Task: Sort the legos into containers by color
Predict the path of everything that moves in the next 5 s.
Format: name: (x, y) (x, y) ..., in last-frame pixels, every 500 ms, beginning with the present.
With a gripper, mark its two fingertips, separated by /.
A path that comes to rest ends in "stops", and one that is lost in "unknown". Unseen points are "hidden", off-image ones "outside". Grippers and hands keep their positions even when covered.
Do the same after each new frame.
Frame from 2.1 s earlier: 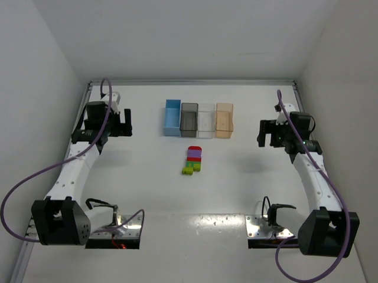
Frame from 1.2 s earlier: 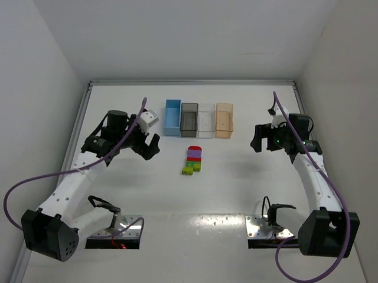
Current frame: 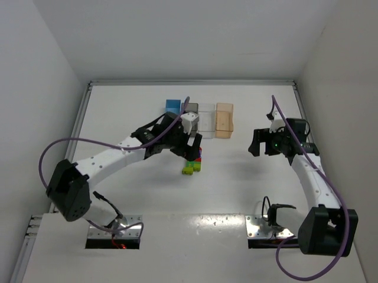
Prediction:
red rounded lego brick: (195, 149) hidden hidden hidden hidden hidden (200, 159) (200, 165) (202, 163) (201, 160) (201, 154)
purple rectangular lego brick: (194, 152) hidden hidden hidden hidden hidden (196, 161) (195, 166) (198, 165) (197, 162) (196, 160)
purple rounded lego brick: (194, 156) (194, 156) (194, 156) hidden hidden hidden (191, 162) (191, 166) (193, 165) (192, 162) (192, 160)
red rectangular lego brick: (194, 159) (194, 159) (194, 159) (194, 159) hidden hidden (187, 164) (186, 167) (188, 166) hidden hidden
wide lime lego brick: (187, 171) (187, 171) (187, 171) (187, 171) (182, 170) (178, 170) (175, 170) hidden (175, 171) (174, 169) (173, 168)
robot's left gripper: (183, 147)/(199, 156) (183, 147)/(202, 153) (187, 152)/(207, 155) (185, 155)/(203, 158) (183, 160)/(198, 162) (187, 159)/(199, 165) (185, 161)/(192, 174) (186, 164)/(192, 177) (188, 162)/(194, 175) (185, 157)/(192, 170) (185, 156)/(193, 168)
robot's right gripper: (249, 149)/(268, 146) (250, 149)/(270, 147) (251, 149)/(270, 147) (252, 150)/(271, 147) (251, 150)/(271, 148) (247, 151)/(265, 148) (222, 145)/(232, 143) (206, 155)/(212, 154) (198, 159)/(202, 158) (198, 161)/(200, 161) (200, 158)/(202, 158)

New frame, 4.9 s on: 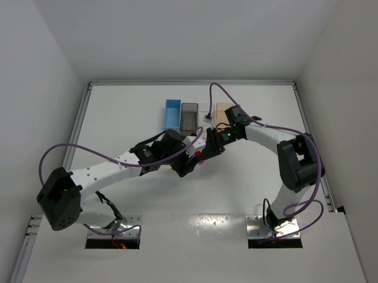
red rounded lego brick: (200, 157) (210, 143) (224, 121) (224, 124) (224, 126) (224, 126) (224, 126) hidden (224, 126) stops
purple rectangular lego brick: (197, 159) (193, 164) hidden hidden hidden hidden hidden hidden hidden (211, 118) (208, 123)
wide lime lego brick: (174, 167) (170, 170) (168, 169) (169, 168) (169, 167) (170, 166) (171, 165) (171, 165) hidden (162, 161) (160, 156)
robot's left gripper: (185, 156)/(192, 169) (181, 161)/(189, 173) (177, 158)/(186, 170) (178, 155)/(187, 166) (178, 154)/(187, 166) (179, 155)/(188, 167) (180, 153)/(189, 165) (180, 154)/(188, 166) (178, 155)/(187, 167) (172, 152)/(182, 162) (168, 144)/(179, 152)
robot's right gripper: (199, 159)/(201, 159) (210, 148)/(211, 149) (223, 125)/(228, 125) (225, 124)/(231, 124) (217, 121)/(228, 122) (194, 141)/(200, 141) (186, 152)/(190, 152) (189, 153)/(190, 152) (201, 125)/(203, 125) (210, 118)/(213, 118) (207, 119)/(212, 119)

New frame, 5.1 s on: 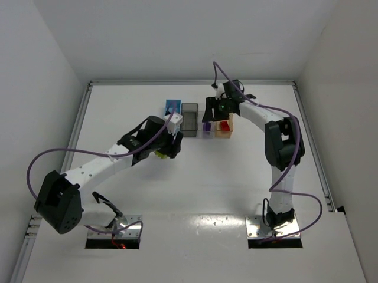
red rectangular lego brick: hidden hidden hidden (140, 120) (128, 123) (125, 125) (124, 126) (121, 125) (114, 122) stops
dark green lego brick: (162, 152) (158, 143) (155, 128) (143, 123) (132, 124) (129, 127) (128, 128) (125, 127) (119, 124) stops
small lime lego brick: (164, 156) (163, 144) (160, 129) (148, 121) (136, 122) (133, 124) (133, 125) (129, 124) (123, 121) stops
wide lime lego brick: (159, 154) (154, 149) (154, 137) (145, 132) (135, 133) (133, 136) (133, 138) (135, 140) (139, 143) hidden (173, 124)
robot's left gripper: (167, 142)/(179, 149) (153, 136)/(167, 135) (150, 127)/(161, 120) (140, 124)/(149, 113) (123, 129)/(130, 117) (126, 130)/(132, 117) (128, 131)/(133, 118) (121, 129)/(125, 116) (116, 129)/(120, 115) stops
robot's right gripper: (204, 121)/(213, 120) (205, 123)/(216, 121) (184, 133)/(193, 128) (168, 136)/(177, 133) (138, 132)/(148, 129) (133, 136)/(144, 133) (131, 138)/(135, 136) (134, 141)/(139, 140) (146, 130)/(152, 128) (166, 109)/(173, 107) (165, 117)/(178, 113)

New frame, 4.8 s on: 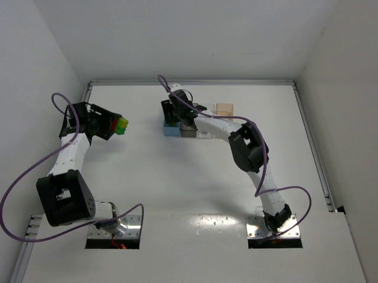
red rectangular lego brick: (114, 124) (117, 125) (121, 128) (124, 128) (125, 130) (124, 128) (124, 123) (128, 127) (135, 136) hidden hidden
dark green lego brick: (119, 127) (122, 128) (126, 130) (128, 130) (130, 133) (131, 134) (135, 135) (147, 127) (165, 117) (177, 118) (199, 104)
small lime lego brick: (123, 123) (125, 124) (130, 127) (132, 126) (133, 129) (135, 129) (138, 131) (151, 122) (169, 113) (180, 114) (203, 101)
robot's left gripper: (115, 129)/(120, 116) (118, 129)/(123, 116) (123, 131)/(128, 119) (126, 131)/(131, 118) (127, 134)/(132, 121) (126, 133)/(131, 121) (121, 126)/(126, 113) (125, 132)/(132, 121) (135, 134)/(147, 132) (153, 150)/(164, 158) (174, 174)/(180, 186)
robot's right gripper: (167, 117)/(178, 114) (151, 118)/(162, 115) (133, 126)/(144, 122) (131, 131)/(140, 128) (132, 130)/(137, 128) (133, 130)/(136, 129) (137, 134)/(140, 133) (152, 119)/(156, 118) (166, 117)/(170, 116) (182, 114)/(185, 113) (204, 101)/(208, 101)

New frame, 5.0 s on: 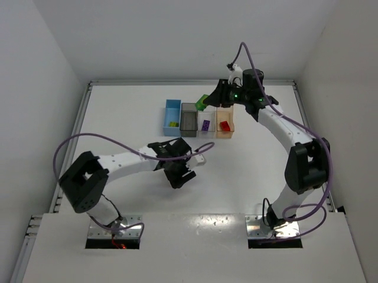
dark green lego brick: (201, 103) (205, 105) (205, 105) (205, 106) (203, 108) (191, 120) (179, 137) (177, 138) (175, 140) (175, 140) (160, 132)
small lime lego brick: (205, 100) (208, 103) (208, 102) (209, 103) (206, 106) (195, 118) (182, 135) (181, 136) (179, 137) (178, 137) (180, 141)
robot's left gripper: (174, 174)/(180, 186) (179, 172)/(184, 185) (187, 164)/(190, 177) (188, 164)/(192, 180) (172, 131)/(182, 144) (165, 134)/(170, 138) (168, 135)/(170, 138) (174, 140)/(174, 142) (175, 141)/(174, 143) (174, 141)/(174, 142) (160, 132)/(161, 133)
robot's right gripper: (204, 101)/(208, 101) (209, 103)/(213, 104) (208, 103)/(212, 103) (209, 102)/(213, 102) (209, 104)/(212, 104) (194, 118)/(195, 117) (183, 134)/(183, 133) (179, 135)/(179, 134) (179, 136)/(178, 135) (179, 136)/(178, 135) (181, 141)/(180, 140)

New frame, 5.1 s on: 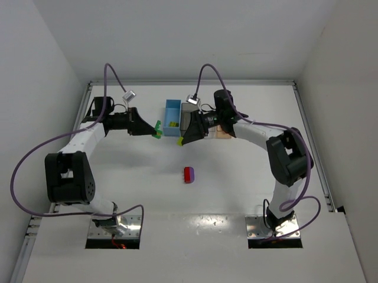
dark green lego brick: (157, 130) (154, 131) (148, 130) (143, 127) stops
small lime lego brick: (180, 141) (180, 132) hidden (184, 109) (181, 107) (179, 108) hidden hidden hidden hidden (173, 120)
robot's left gripper: (157, 131)/(157, 132) (153, 132)/(154, 134) (145, 130)/(148, 132) (139, 128)/(144, 130) stops
robot's right gripper: (182, 142)/(181, 141) (186, 121)/(190, 119) (191, 119)/(196, 117) (186, 108)/(190, 105) (185, 115)/(190, 113) (175, 111)/(179, 108) (170, 112)/(174, 108) (170, 111)/(174, 107) (170, 111)/(174, 107) (172, 121)/(177, 117) (169, 122)/(177, 115)

